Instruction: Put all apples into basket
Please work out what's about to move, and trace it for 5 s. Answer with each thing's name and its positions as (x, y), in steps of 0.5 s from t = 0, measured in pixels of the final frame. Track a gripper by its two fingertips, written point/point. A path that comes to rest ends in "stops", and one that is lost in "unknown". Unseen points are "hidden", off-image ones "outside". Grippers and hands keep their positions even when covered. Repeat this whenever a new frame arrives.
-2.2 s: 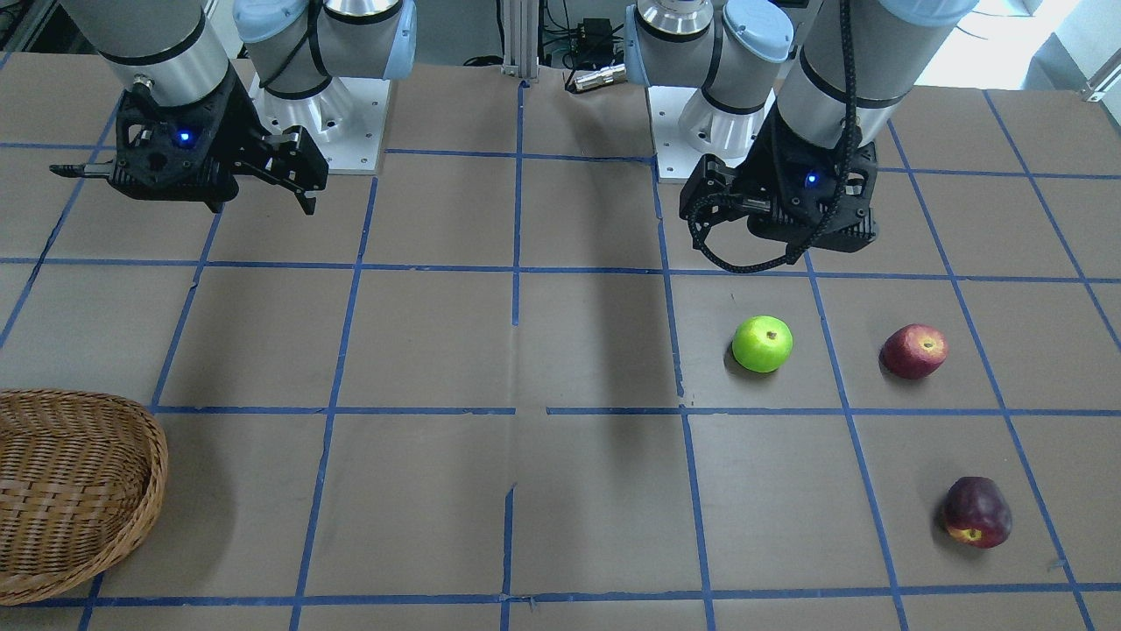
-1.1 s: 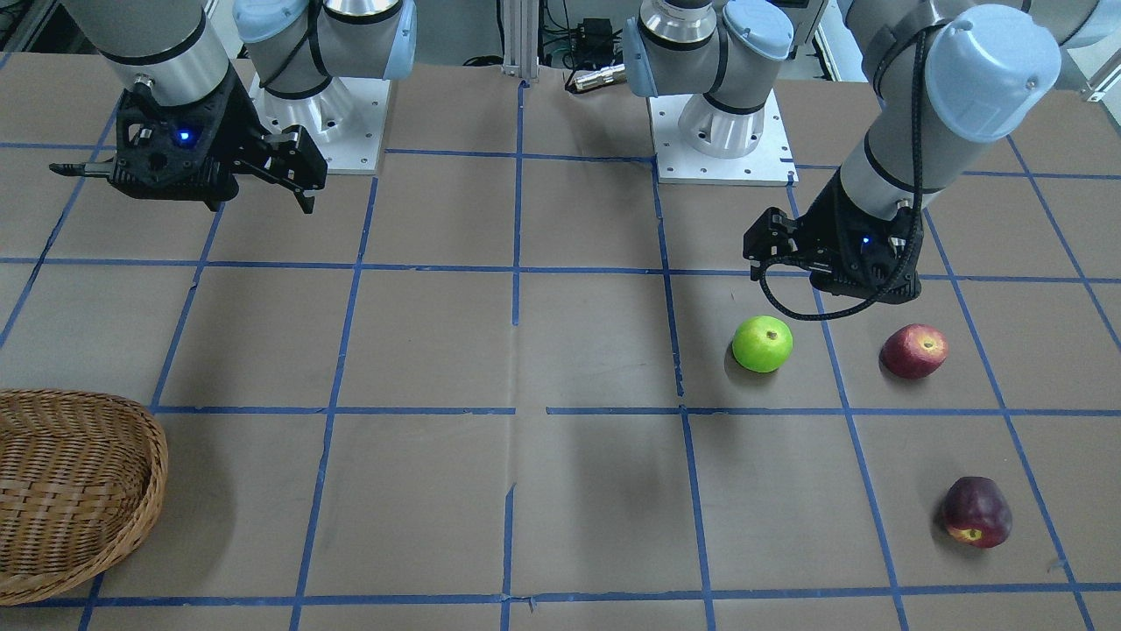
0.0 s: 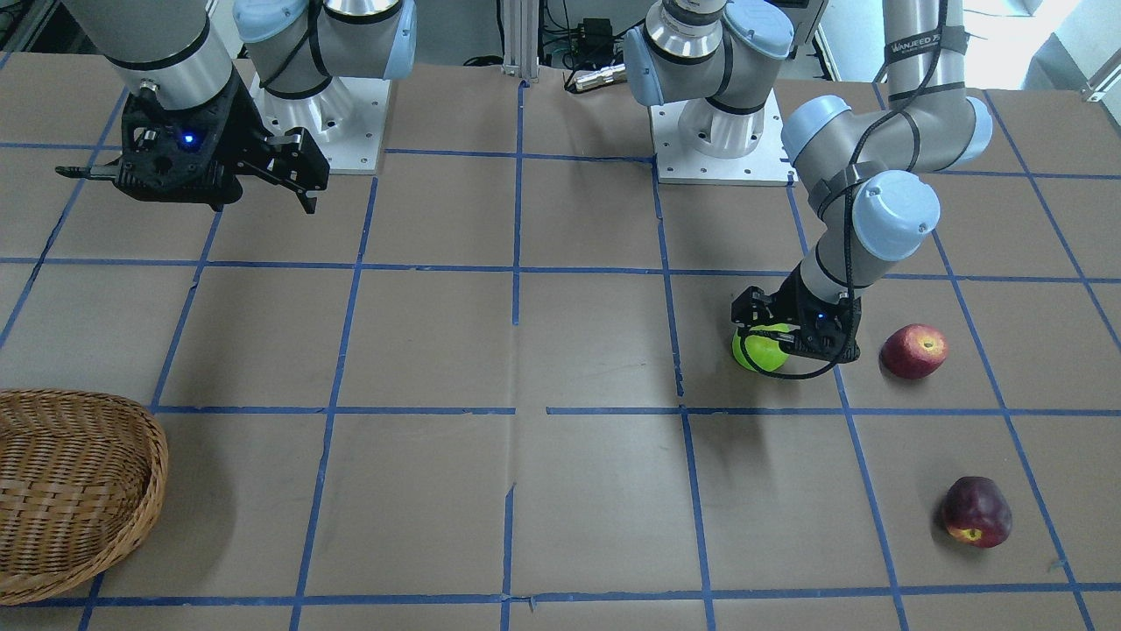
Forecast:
green apple: (762, 344) (751, 356) (740, 368) (729, 380) (558, 421) (535, 418) (527, 411) stops
robot's left gripper: (799, 342)/(741, 332) (787, 347)/(732, 338) (783, 360)/(733, 358) (705, 388)/(651, 394) (579, 411)/(524, 425) (555, 397)/(495, 413) (600, 394)/(536, 409) (775, 379)/(706, 381) (938, 353)/(869, 343) (962, 348)/(899, 337) (945, 352)/(885, 341)
robot's right gripper: (312, 209)/(229, 207) (312, 209)/(229, 207) (312, 210)/(229, 208) (312, 212)/(228, 210) (311, 214)/(228, 211) (313, 222)/(231, 220) (318, 264)/(238, 262) (372, 330)/(293, 325) (485, 365)/(411, 357) (541, 391)/(473, 385) (553, 407)/(488, 399)

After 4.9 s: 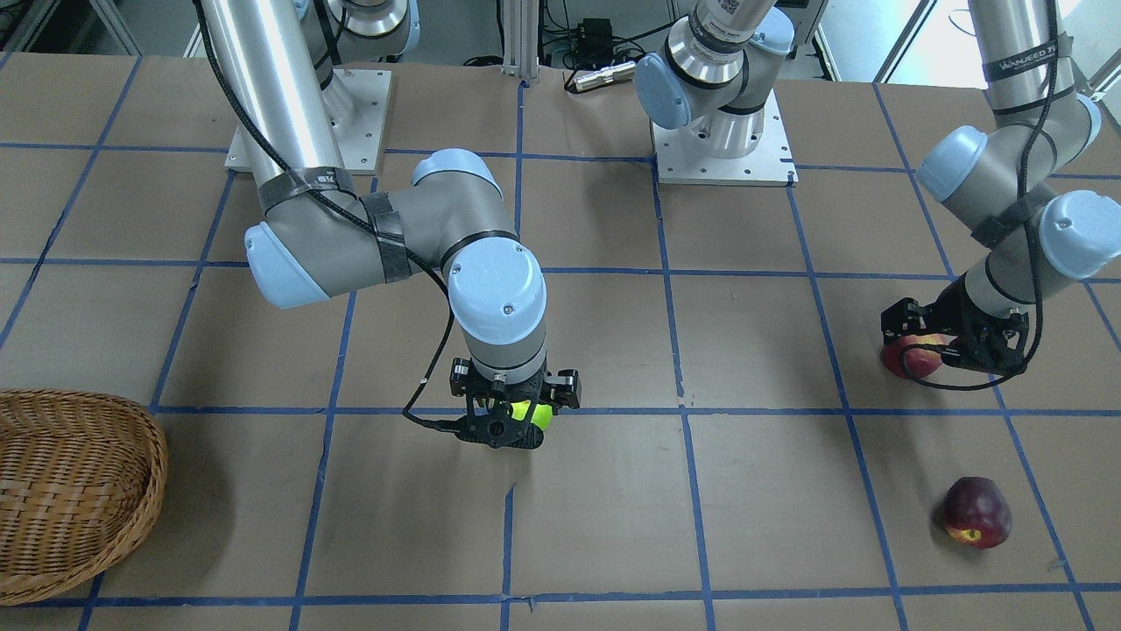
green apple: (522, 407) (521, 409) (515, 412) (461, 412) (417, 412) hidden hidden hidden hidden hidden hidden
red apple: (913, 351) (913, 351) (912, 351) (908, 351) (882, 353) (761, 366) (640, 380) (539, 393) (526, 405) stops
robot's left gripper: (946, 351)/(886, 340) (946, 354)/(887, 343) (945, 358)/(887, 347) (937, 360)/(884, 350) (910, 356)/(861, 354) (781, 368)/(731, 379) (615, 376)/(570, 396) (556, 382)/(512, 402) (559, 388)/(504, 412) (656, 387)/(597, 405) (856, 389)/(789, 390)
robot's right gripper: (553, 405)/(488, 398) (552, 410)/(488, 402) (550, 414)/(492, 406) (541, 412)/(483, 404) (408, 432)/(344, 416) (144, 445)/(69, 435) outside outside outside outside (192, 417)/(102, 423)

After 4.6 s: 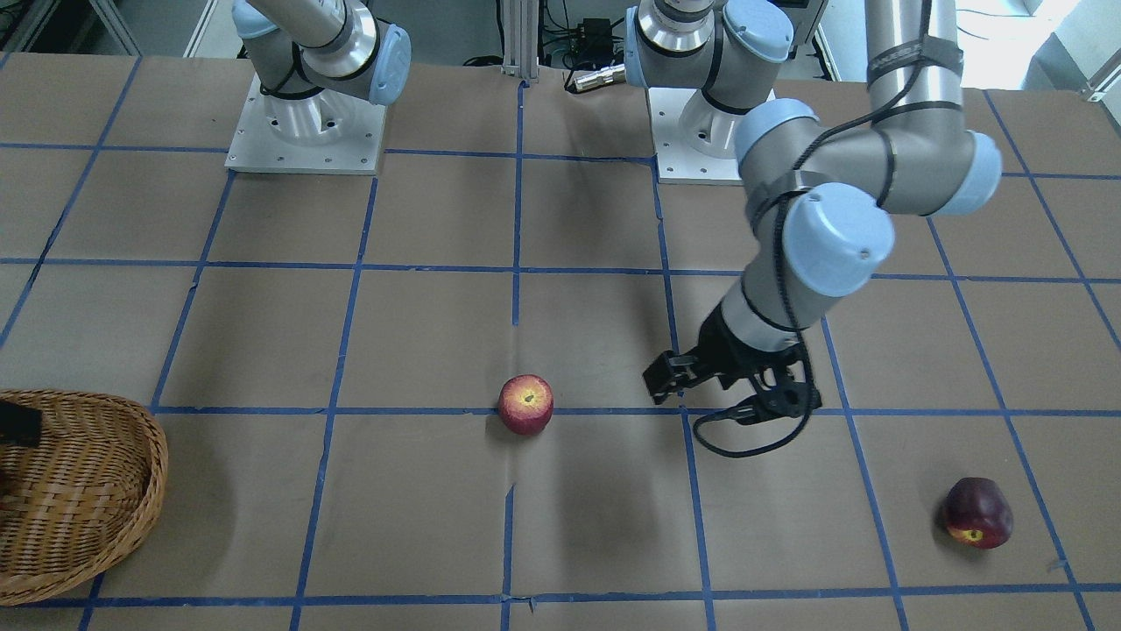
red apple: (526, 405) (526, 405) (526, 405) (526, 405) (526, 405) (526, 405) (489, 405) (445, 405) (389, 408) (212, 437) (36, 467)
dark purple apple: (976, 512) (976, 512) (976, 512) (976, 512) (976, 512) (976, 512) (954, 499) (927, 483) (888, 464) (732, 424) (577, 384)
robot's left gripper: (709, 384)/(648, 398) (900, 396)/(831, 390) (995, 431)/(923, 401) (1037, 470)/(967, 431) (1044, 508)/(973, 468) (1024, 520)/(956, 482) (1007, 527)/(942, 490) (996, 524)/(942, 494) (910, 474)/(859, 451) (744, 418)/(693, 410) (605, 385)/(554, 380)
robot's right gripper: (32, 440)/outside (255, 413)/(168, 415) (453, 396)/(379, 382) (526, 394)/(461, 377) (551, 388)/(489, 373) (558, 398)/(498, 384) (557, 400)/(499, 385) (545, 402)/(495, 390) (429, 400)/(374, 382) (195, 403)/(131, 390) (68, 447)/(3, 443)

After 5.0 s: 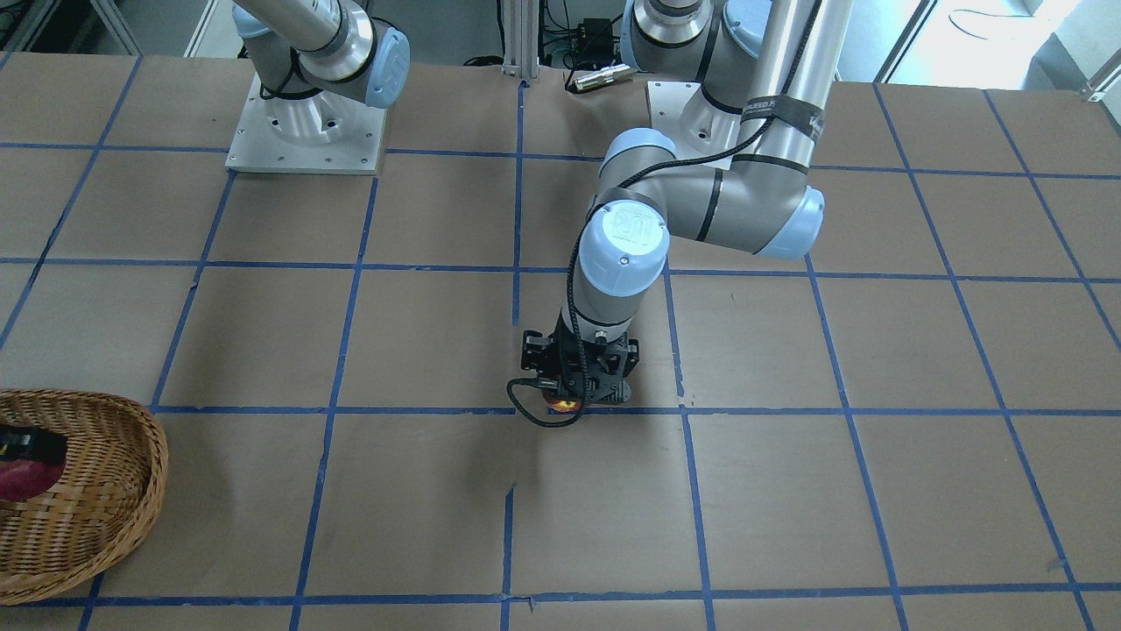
dark purple apple: (562, 380) (545, 385) (528, 389) (520, 391) (520, 391) (520, 391) (520, 391) (520, 392) (520, 394) (478, 400) (323, 419)
robot's left gripper: (596, 383)/(545, 379) (547, 390)/(497, 389) (545, 381)/(483, 380) (590, 334)/(524, 332) (696, 232)/(622, 220) (794, 201)/(714, 186) (803, 202)/(723, 198) (784, 206)/(706, 206) stops
robot's right gripper: (65, 452)/outside (57, 470)/outside (66, 461)/outside (95, 419)/(13, 419) (307, 389)/(227, 385) (478, 365)/(406, 362) (553, 376)/(488, 371) (556, 379)/(493, 374) (555, 385)/(494, 380) (542, 387)/(492, 383) (439, 388)/(382, 378)

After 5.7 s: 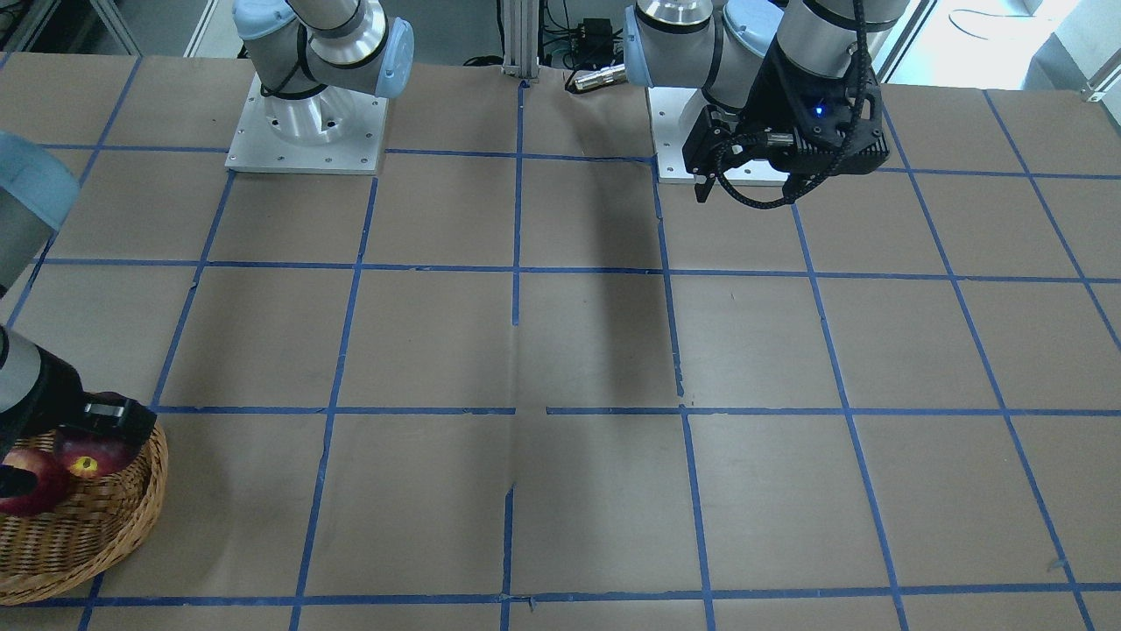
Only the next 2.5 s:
dark purple apple: (98, 447) (90, 466) (82, 486) (83, 484) (90, 478) (102, 473)
robot's right gripper: (149, 432)/(84, 424) (109, 464)/(43, 460) (111, 458)/(31, 454) (175, 360)/(87, 357) (308, 243)/(224, 242) (319, 192)/(236, 191)

